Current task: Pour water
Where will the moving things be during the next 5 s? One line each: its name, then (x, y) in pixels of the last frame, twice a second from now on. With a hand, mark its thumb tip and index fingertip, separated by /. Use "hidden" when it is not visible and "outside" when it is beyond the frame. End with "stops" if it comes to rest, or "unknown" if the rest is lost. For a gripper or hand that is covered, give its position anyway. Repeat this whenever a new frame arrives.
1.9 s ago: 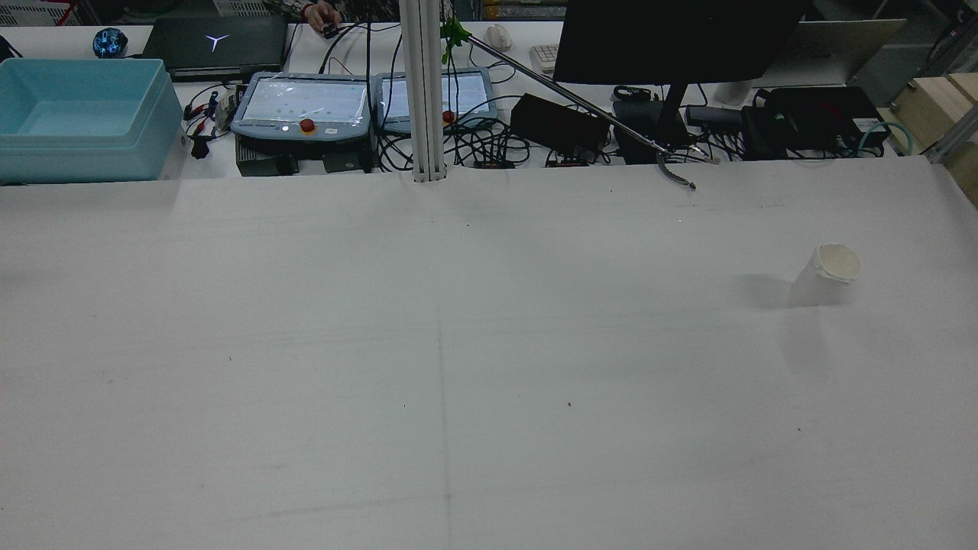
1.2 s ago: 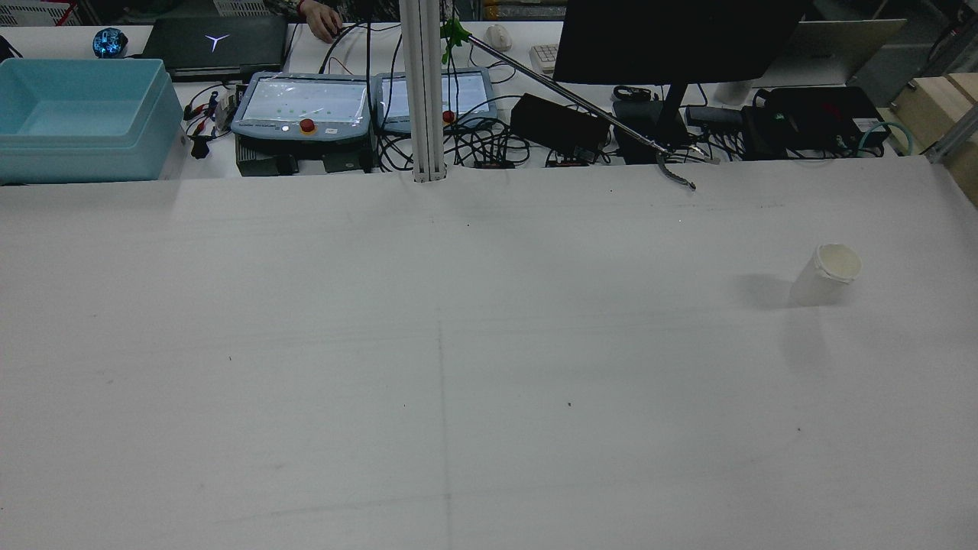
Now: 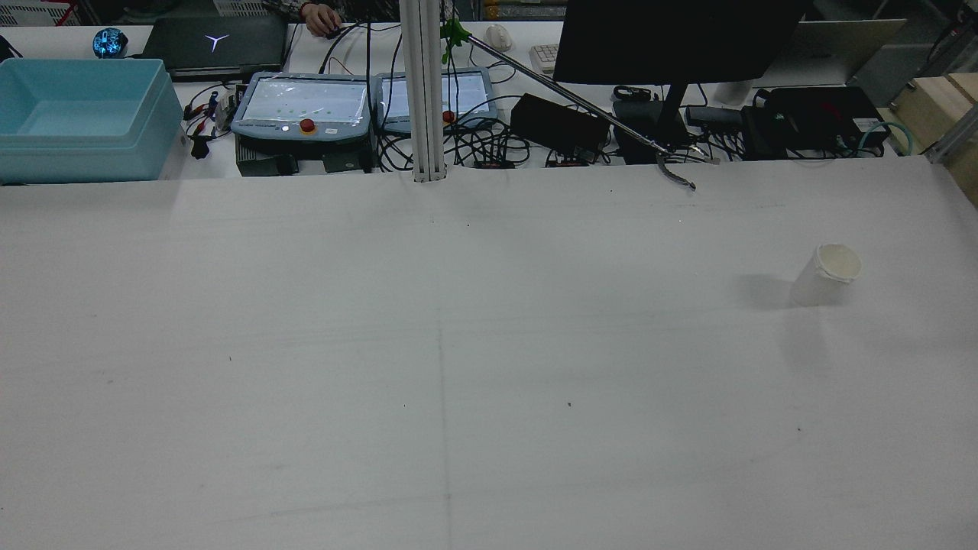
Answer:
right robot hand: outside outside outside outside outside outside outside outside (937, 245)/(915, 195) (871, 289)/(857, 230) (862, 307)/(850, 241)

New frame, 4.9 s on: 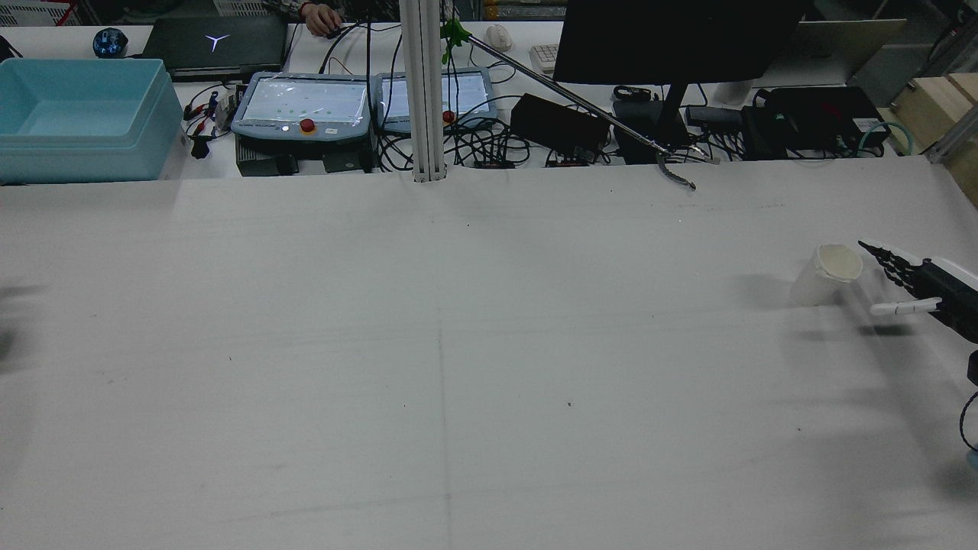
white paper cup: (825, 275) (811, 269) (797, 264) (783, 258) (810, 169) (880, 48) hidden (656, 64) (574, 119) (646, 160) (765, 195)
beige paper cup: hidden hidden hidden hidden hidden (153, 280) (294, 271) (401, 262) (439, 261) (330, 265) (183, 270)
left robot hand: outside outside outside outside outside (170, 313)/(178, 258) (309, 310)/(324, 252) (415, 307)/(439, 249) (451, 307)/(477, 250) outside outside
right robot hand: (871, 310)/(859, 241) (837, 300)/(827, 241) (802, 289)/(796, 240) (768, 278)/(765, 240) (793, 199)/(787, 150) (822, 115)/(819, 58) outside (646, 110)/(630, 27) (577, 164)/(548, 86) (649, 196)/(622, 132) (763, 220)/(743, 171)

